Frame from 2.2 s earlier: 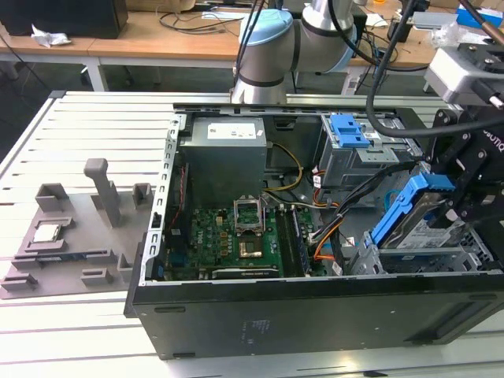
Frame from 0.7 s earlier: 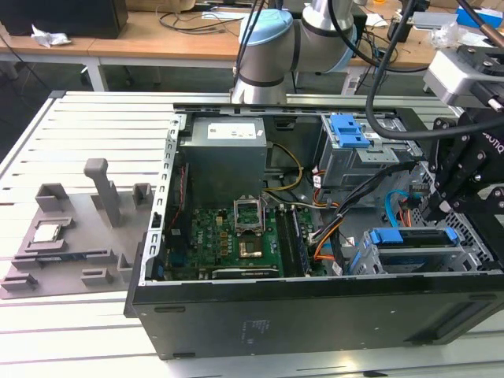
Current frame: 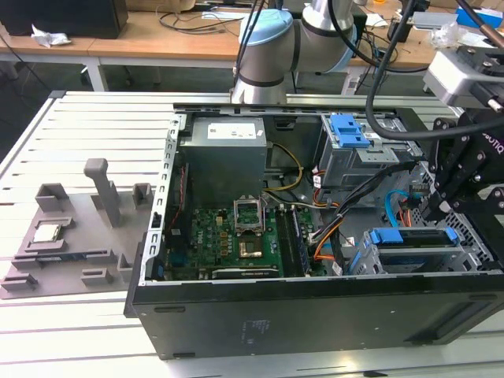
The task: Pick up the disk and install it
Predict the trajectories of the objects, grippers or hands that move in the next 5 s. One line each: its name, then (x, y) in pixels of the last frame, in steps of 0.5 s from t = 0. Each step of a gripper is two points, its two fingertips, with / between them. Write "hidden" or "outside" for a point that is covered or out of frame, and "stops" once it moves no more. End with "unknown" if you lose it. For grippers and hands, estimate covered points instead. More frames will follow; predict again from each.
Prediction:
black robot gripper: (421, 214)/(426, 220) (428, 201)/(432, 206) (427, 188)/(432, 192) (418, 177)/(424, 182) (415, 173)/(424, 185) (411, 176)/(421, 189) (409, 181)/(418, 193) (409, 185)/(416, 194) (409, 188)/(415, 195) (409, 191)/(414, 195) (418, 208)/(423, 214)

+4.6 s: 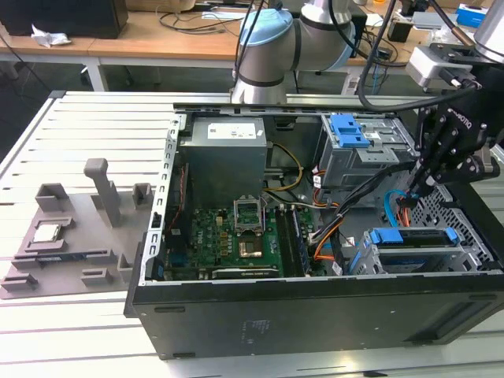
multicolored power cable with black connector: (409, 203) (415, 212) (418, 216) (418, 218) stops
black robot gripper: (409, 191)/(414, 195) (420, 213)/(425, 218) (422, 223)/(427, 228) (422, 227)/(427, 231) (422, 228)/(427, 233) (422, 229)/(427, 234) (423, 230)/(428, 234) (423, 230)/(428, 235) (425, 228)/(430, 233) (431, 213)/(437, 219) (437, 205)/(442, 210)

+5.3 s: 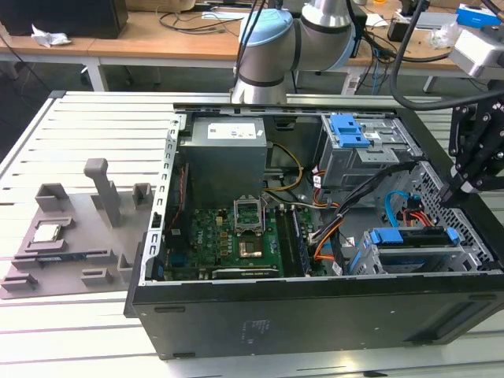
black robot gripper: (440, 201)/(446, 206) (440, 201)/(446, 206) (438, 198)/(445, 206) (434, 192)/(444, 206) (421, 189)/(431, 206) (403, 192)/(411, 209) (404, 200)/(410, 210) (404, 207)/(409, 212) (405, 212)/(410, 217) (407, 216)/(411, 222) (408, 221)/(412, 227)

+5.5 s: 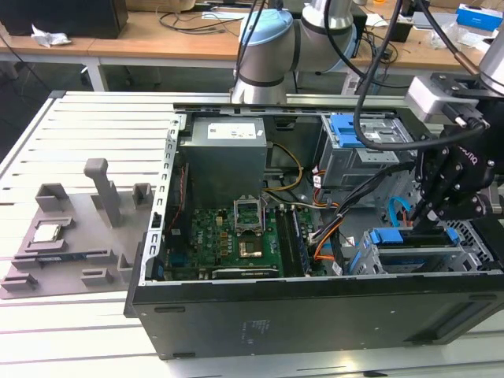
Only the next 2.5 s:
black robot gripper: (409, 226)/(413, 232) (408, 227)/(413, 233) (408, 228)/(413, 234) (408, 229)/(413, 235) (412, 219)/(417, 225) (416, 209)/(421, 215)

